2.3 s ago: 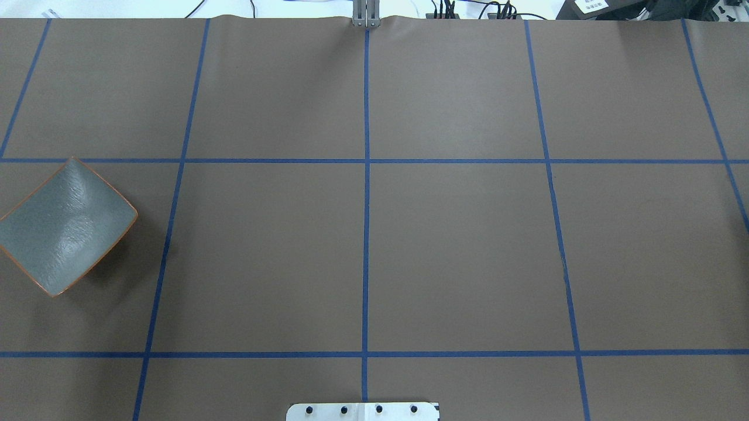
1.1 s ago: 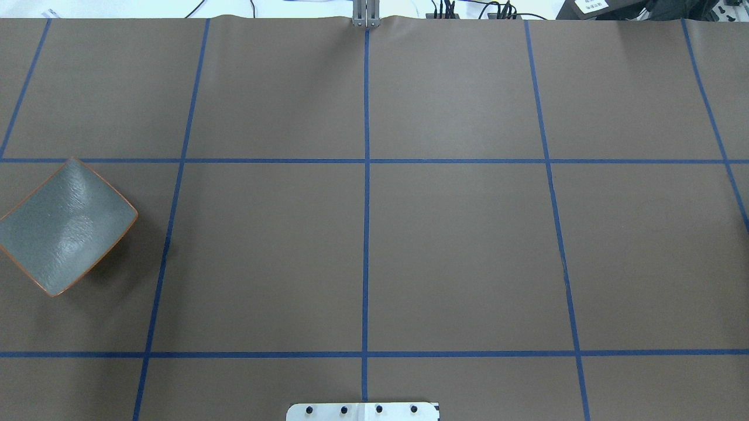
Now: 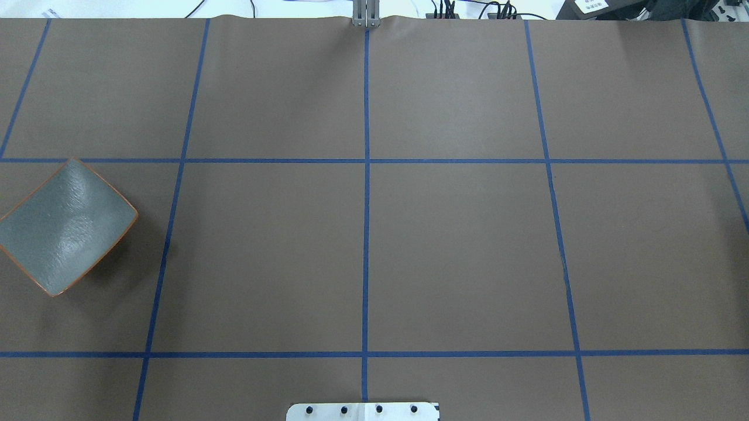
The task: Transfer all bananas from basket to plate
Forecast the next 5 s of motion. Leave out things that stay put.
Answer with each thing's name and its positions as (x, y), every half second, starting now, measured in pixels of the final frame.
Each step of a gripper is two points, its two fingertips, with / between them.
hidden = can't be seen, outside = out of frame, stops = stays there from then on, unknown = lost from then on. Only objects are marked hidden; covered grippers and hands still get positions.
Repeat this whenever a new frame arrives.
yellow banana: hidden hidden (747, 138) (684, 135) (577, 133) (487, 142) (426, 151) (398, 162) (380, 173) (367, 176) (357, 173)
robot's left gripper: outside outside outside outside outside/(29, 119) (85, 128)/(121, 115) (157, 140)/(192, 130) (221, 154)/(254, 138) (263, 168)/(296, 153) (298, 186)/(325, 163) (322, 208)/(346, 180)
robot's right gripper: outside outside outside (680, 118)/(697, 122) (572, 112)/(587, 118) (479, 124)/(493, 131) (426, 132)/(438, 141) (403, 136)/(412, 147) (388, 154)/(394, 166) (375, 150)/(378, 164) (370, 143)/(369, 159)

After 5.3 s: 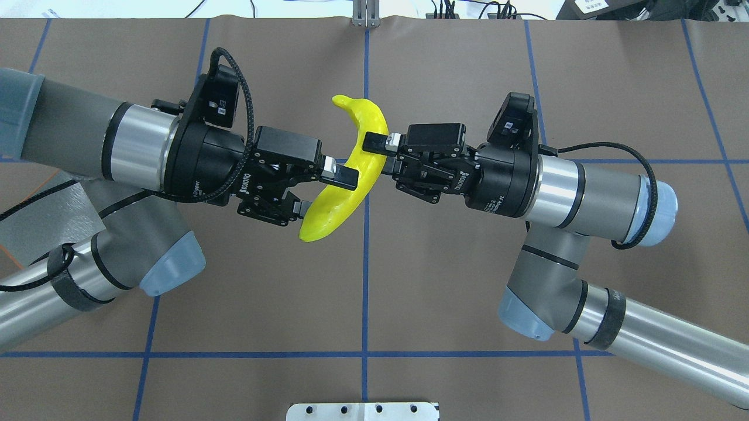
yellow banana: (350, 171) (357, 176) (360, 177) (359, 178) (358, 180) (346, 181) (254, 153) (133, 146) (62, 158) (26, 172) (19, 185)
robot's left gripper: (332, 215)/(356, 184) (338, 217)/(362, 184) (347, 225)/(370, 195) (357, 228)/(376, 204) (363, 229)/(374, 216) (356, 229)/(367, 216) (278, 204)/(285, 191) (144, 180)/(149, 169) (71, 194)/(79, 186) (35, 205)/(48, 199) (21, 217)/(38, 212)
robot's right gripper: (363, 141)/(363, 158) (372, 150)/(368, 165) (370, 148)/(365, 163) (370, 152)/(364, 165) (370, 148)/(363, 163) (396, 141)/(379, 173) (451, 154)/(438, 177) (496, 160)/(494, 175) (510, 137)/(520, 151) (532, 112)/(555, 124) (559, 102)/(588, 108)

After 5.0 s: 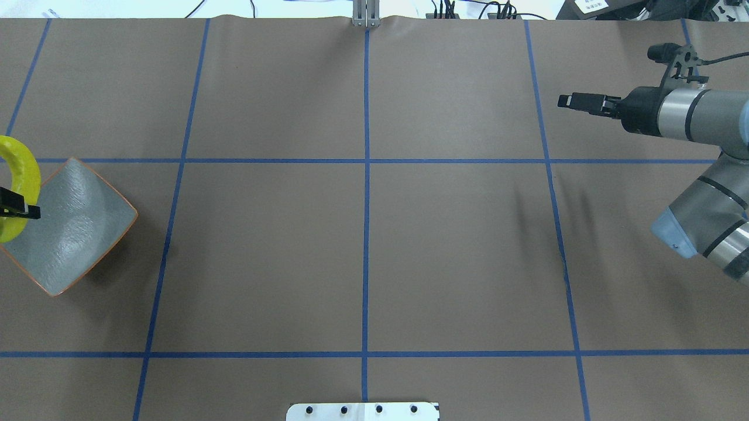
yellow banana: (19, 186) (37, 200) (48, 207) (57, 214) (64, 221) stops
robot's left gripper: (21, 219)/(38, 213) (36, 235)/(54, 230) (49, 239)/(67, 235) (54, 243)/(72, 238) (42, 244)/(82, 234) (24, 228)/(63, 219) (15, 214)/(54, 205) (16, 207)/(54, 197) (11, 202)/(49, 192) stops
robot's right gripper: (559, 102)/(588, 108) (560, 101)/(590, 106) (559, 101)/(588, 107) (558, 101)/(588, 108) (561, 100)/(590, 107) (635, 81)/(667, 87) (747, 141)/outside outside outside outside outside

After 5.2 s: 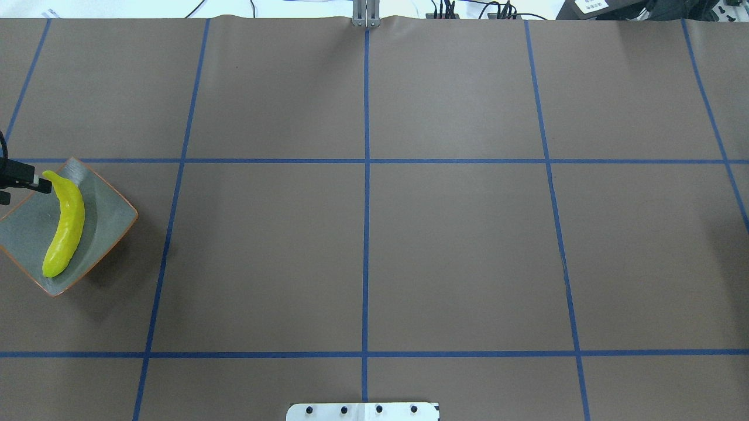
yellow banana with dark tip: hidden hidden hidden hidden hidden hidden hidden (744, 108) (689, 111) (605, 117) (524, 124)
robot's left gripper: (11, 198)/(49, 188) (12, 197)/(50, 187) (11, 195)/(49, 185) (11, 194)/(49, 184) (11, 193)/(49, 184) (11, 192)/(49, 183) (12, 192)/(50, 182) (30, 180)/(67, 167) (97, 130)/(131, 106) (203, 109)/(235, 79) (289, 116)/(317, 82)
robot's right gripper: outside outside outside outside outside outside outside outside (703, 138)/(721, 140) (583, 132)/(600, 135) (487, 145)/(504, 149)

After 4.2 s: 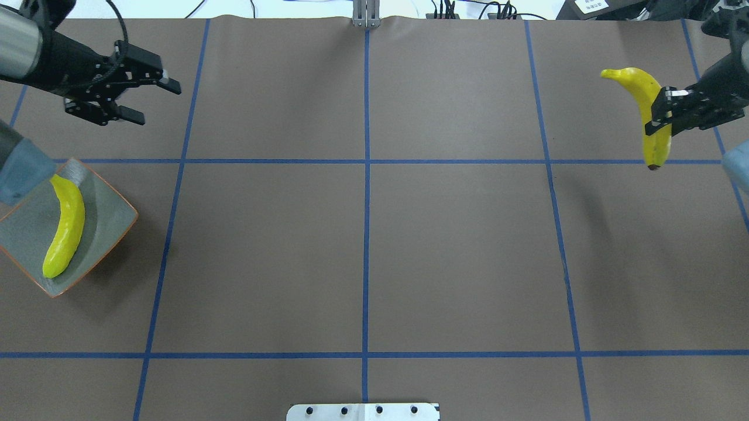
yellow banana with dark tip: (650, 113) (568, 120) (487, 127) (425, 133) (413, 138) (401, 143) (394, 148) (391, 154) (389, 156) stops
robot's left gripper: (143, 118)/(176, 90) (249, 111)/(278, 77) (312, 124)/(339, 92) (348, 145)/(373, 115) (363, 142)/(390, 112) (370, 137)/(397, 106) (370, 136)/(397, 106) (374, 134)/(398, 107) (377, 132)/(399, 108) (385, 127)/(398, 114) (385, 128)/(396, 115)
robot's right gripper: (646, 132)/(663, 134) (536, 135)/(552, 138) (461, 152)/(478, 156) (416, 156)/(434, 162) (402, 160)/(421, 167) (390, 165)/(409, 172) (386, 168)/(405, 175) (384, 174)/(403, 181) (382, 178)/(402, 185) (380, 179)/(400, 186) (380, 175)/(415, 187)

